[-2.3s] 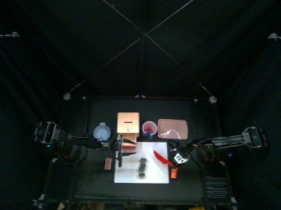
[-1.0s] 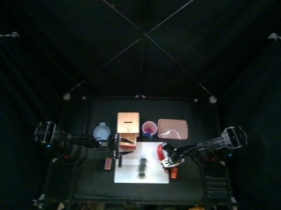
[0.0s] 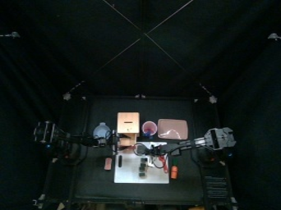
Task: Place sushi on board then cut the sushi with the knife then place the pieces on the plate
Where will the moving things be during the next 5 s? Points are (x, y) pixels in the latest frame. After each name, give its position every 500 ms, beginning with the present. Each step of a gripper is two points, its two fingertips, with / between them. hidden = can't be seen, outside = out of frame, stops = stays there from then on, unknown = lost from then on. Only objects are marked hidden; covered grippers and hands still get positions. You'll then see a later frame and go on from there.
dark green sushi piece: (143, 161) (143, 160) (151, 152) (160, 143) (163, 134) (162, 129) stops
left gripper: (131, 138)/(130, 147) (126, 135)/(127, 143) (125, 134)/(127, 142) (125, 133)/(127, 141) (125, 132)/(126, 140) (125, 132)/(126, 140) (125, 132)/(127, 140) (126, 131)/(127, 139) stops
right gripper: (144, 163)/(144, 157) (141, 163)/(142, 158) (150, 154)/(151, 150) (158, 145)/(160, 141) (161, 135)/(163, 132) (160, 131)/(163, 126) (159, 143)/(162, 137) (149, 160)/(151, 154) (142, 167)/(142, 161) stops

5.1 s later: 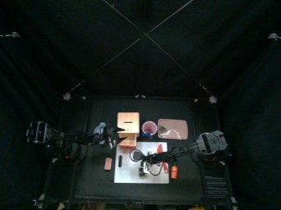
dark green sushi piece: (143, 164) (153, 150) (163, 136) (167, 129) stops
dark green sushi piece: (142, 170) (142, 170) (142, 170) (142, 170) (142, 170) (142, 170) (143, 168) (147, 162) (151, 156) (158, 147) (170, 134)
right gripper: (141, 166)/(142, 162) (151, 152)/(153, 148) (162, 137)/(164, 134) (165, 132)/(168, 126) (155, 151)/(157, 145) (146, 165)/(147, 159) (142, 170)/(142, 164) (145, 164)/(146, 159) (149, 157)/(150, 153) (155, 148)/(157, 145) (167, 136)/(170, 132)

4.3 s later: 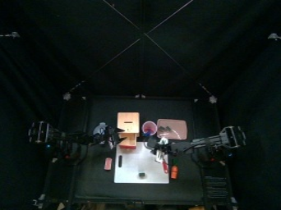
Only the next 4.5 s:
dark green sushi piece: (154, 152) (165, 139) (174, 129) stops
dark green sushi piece: (142, 175) (142, 175) (142, 175) (142, 175) (142, 175) (142, 175) (145, 171) (158, 155) (172, 138) (180, 129)
right gripper: (151, 153)/(153, 149) (163, 141)/(165, 137) (169, 134)/(172, 130) (156, 152)/(158, 147) (144, 169)/(145, 163) (140, 176)/(140, 171) (144, 173)/(144, 169) (157, 157)/(158, 153) (170, 140)/(172, 136) (178, 131)/(180, 127)

